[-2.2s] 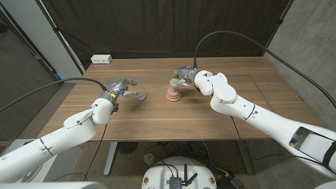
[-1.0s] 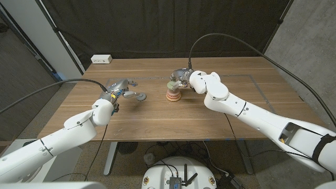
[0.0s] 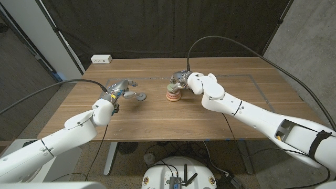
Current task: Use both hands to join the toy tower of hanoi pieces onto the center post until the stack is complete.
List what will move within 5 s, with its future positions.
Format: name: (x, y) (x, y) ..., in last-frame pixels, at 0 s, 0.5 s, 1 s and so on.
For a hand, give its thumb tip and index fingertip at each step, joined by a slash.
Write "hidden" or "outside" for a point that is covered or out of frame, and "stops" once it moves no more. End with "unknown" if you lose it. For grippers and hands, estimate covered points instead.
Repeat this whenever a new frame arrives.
right robot hand: (173, 91)/(171, 82) (174, 92)/(172, 84) (175, 92)/(172, 84) (175, 92)/(172, 84) (175, 92)/(173, 84) (175, 91)/(173, 83) (176, 90)/(175, 82) (179, 88)/(180, 79) (185, 87)/(186, 79) (191, 86)/(191, 78) (195, 87)/(196, 78)

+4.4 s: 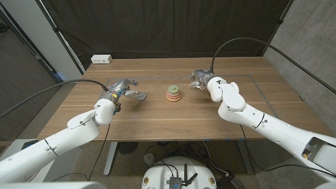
right robot hand: (190, 86)/(190, 78) (194, 87)/(195, 78) (199, 87)/(200, 78) (203, 88)/(204, 78) stops

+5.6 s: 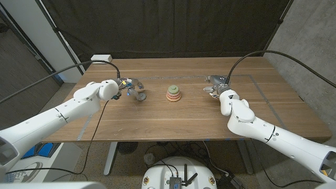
blue-gray ring: (141, 97) (141, 97) (141, 97) (141, 97) (141, 97) (141, 97) (140, 97) (140, 97) (139, 95) (139, 92) (139, 88)
robot's left hand: (142, 93) (142, 95) (141, 96) (143, 96) (142, 99) (141, 100) (141, 100) (140, 98) (140, 95) (141, 91) (141, 89)

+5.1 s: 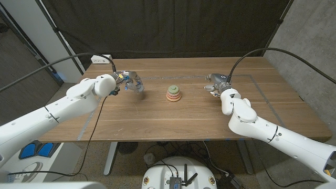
blue-gray ring: (140, 88) (142, 86) (145, 83) (151, 82) (158, 80) (165, 80) (169, 81) (171, 82) (172, 84) (173, 85) (174, 87)
left robot hand: (138, 93)/(140, 83) (141, 90)/(143, 81) (143, 88)/(146, 79) (148, 86)/(152, 77) (155, 84)/(159, 75) (162, 84)/(167, 75) (166, 85)/(171, 76) (168, 86)/(173, 77) (169, 87)/(175, 79) (170, 88)/(176, 81) (171, 90)/(177, 83)
right robot hand: (204, 88)/(206, 78) (205, 88)/(207, 78) (205, 88)/(207, 79) (207, 88)/(209, 79) (208, 88)/(211, 78) (210, 88)/(212, 78) (211, 88)/(214, 78) stops

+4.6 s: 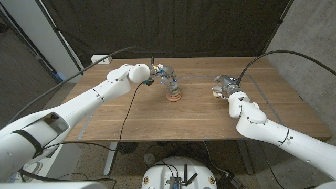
left robot hand: (170, 89)/(176, 81) (171, 90)/(177, 83) (171, 91)/(177, 83) (171, 91)/(177, 83) (171, 91)/(177, 83) (170, 90)/(175, 81) (168, 91)/(172, 81) (163, 90)/(165, 79) (156, 89)/(159, 78) (151, 88)/(152, 78) (147, 89)/(148, 79)

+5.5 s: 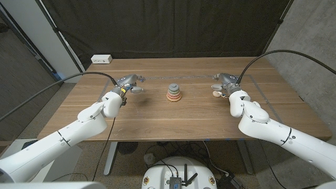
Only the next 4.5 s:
right robot hand: (211, 87)/(213, 78) (211, 87)/(214, 79) (211, 88)/(214, 79) (211, 89)/(215, 81) (212, 91)/(216, 83) (212, 92)/(218, 85) (213, 93)/(218, 86) (212, 94)/(218, 88) stops

